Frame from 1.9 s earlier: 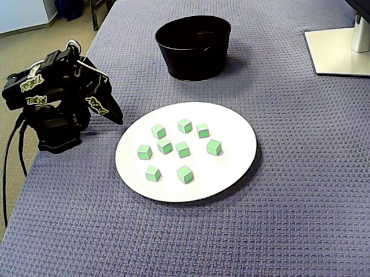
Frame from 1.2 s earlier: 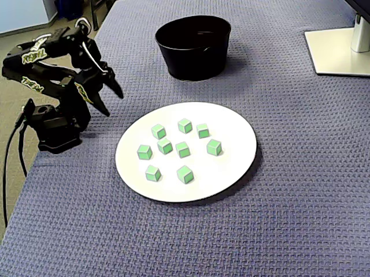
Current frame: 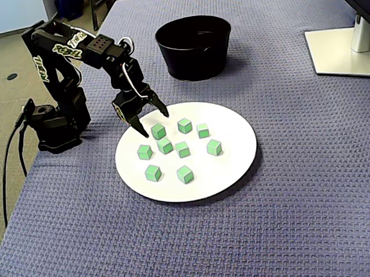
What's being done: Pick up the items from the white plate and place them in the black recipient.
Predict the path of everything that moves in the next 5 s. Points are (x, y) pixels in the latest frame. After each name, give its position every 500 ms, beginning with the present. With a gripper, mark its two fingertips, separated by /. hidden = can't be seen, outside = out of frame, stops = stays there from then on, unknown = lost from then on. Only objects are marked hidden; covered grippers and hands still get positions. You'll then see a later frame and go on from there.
green cube: (158, 131) (158, 131) (159, 112) (167, 87) (179, 58) (187, 40) hidden hidden hidden hidden hidden
gripper: (150, 140)/(166, 129) (156, 142)/(168, 133) (156, 137)/(158, 136) (163, 43)/(165, 41) (186, 35)/(187, 33) (185, 52)/(188, 47) (185, 31)/(189, 15) (144, 111)/(155, 96) (142, 157)/(154, 142) (142, 168)/(150, 156) (147, 167)/(149, 164)

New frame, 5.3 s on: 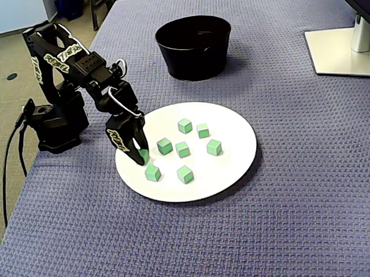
green cube: (142, 156) (147, 72) hidden hidden hidden hidden hidden hidden hidden hidden hidden
green cube: (165, 146) (165, 146) (165, 146) (165, 146) (165, 146) (165, 146) (165, 146) (165, 146) (162, 145) (166, 97) hidden
gripper: (146, 166)/(147, 164) (148, 79)/(150, 77) (178, 2)/(178, 0) (189, 33)/(189, 21) (188, 56)/(197, 40) (154, 126)/(175, 119) (155, 147)/(174, 140) (160, 156)/(177, 150) (161, 156)/(163, 155) (157, 116)/(160, 115) (173, 2)/outside

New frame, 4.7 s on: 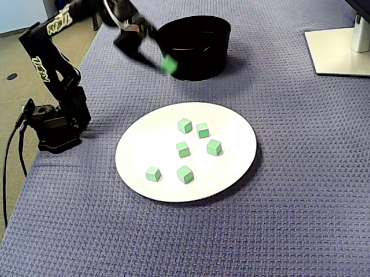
green cube: (169, 65) hidden (186, 47) hidden hidden hidden hidden hidden hidden hidden hidden
green cube: (185, 126) (185, 126) (185, 126) (185, 126) (185, 126) (185, 126) (185, 126) (176, 116) (161, 45) (164, 12) (183, 45)
gripper: (168, 64)/(170, 63) (180, 2)/(180, 1) (187, 35)/(190, 24) (188, 63)/(207, 45) (181, 121)/(203, 110) (172, 136)/(193, 127) (173, 139)/(191, 130) (174, 134)/(176, 133) (166, 42)/(167, 40) (166, 10)/(166, 8) (192, 35)/(196, 21)

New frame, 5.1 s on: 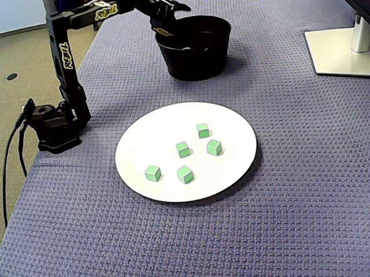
green cube: (202, 130) (202, 130) (202, 130) (202, 130) (198, 131) (197, 131) (195, 131) (190, 125) (187, 69) (181, 15) (173, 23)
gripper: (191, 33)/(196, 15) (190, 88)/(212, 73) (185, 130)/(213, 127) (189, 140)/(211, 136) (191, 140)/(197, 139) (186, 140)/(204, 139) (184, 137)/(195, 138) (184, 135)/(186, 135) (193, 79)/(195, 78) outside (185, 35)/(185, 34)

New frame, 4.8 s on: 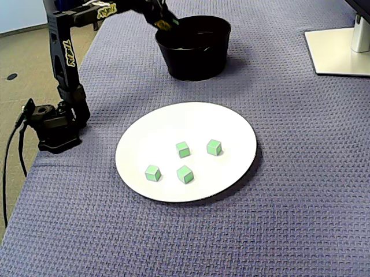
green cube: (153, 173) (153, 173) (153, 173) (153, 173) (153, 173) (153, 173) (153, 173) (153, 173) (163, 142) (183, 70) (192, 12)
gripper: (183, 28)/(183, 27) (189, 40)/(189, 35) (184, 48)/(184, 36) (141, 141)/(153, 130) (137, 173)/(153, 162) (147, 177)/(160, 165) (149, 178)/(162, 167) (152, 183)/(160, 176) (158, 171)/(160, 169) (199, 30)/(199, 28) outside

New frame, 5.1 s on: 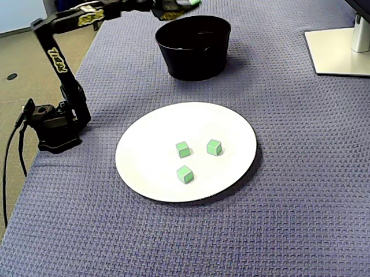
green cube: (183, 149) (183, 149) (183, 149) (183, 149) (183, 149) (183, 149) (183, 149) (183, 135) (186, 61) hidden (186, 10)
gripper: (201, 7)/(201, 6) (196, 44)/(196, 35) (202, 27)/(203, 8) (187, 100)/(196, 81) (179, 159)/(196, 142) (159, 148)/(180, 142) (169, 154)/(188, 151) (174, 155)/(178, 154) (182, 125)/(184, 124) outside (190, 11)/(190, 10)

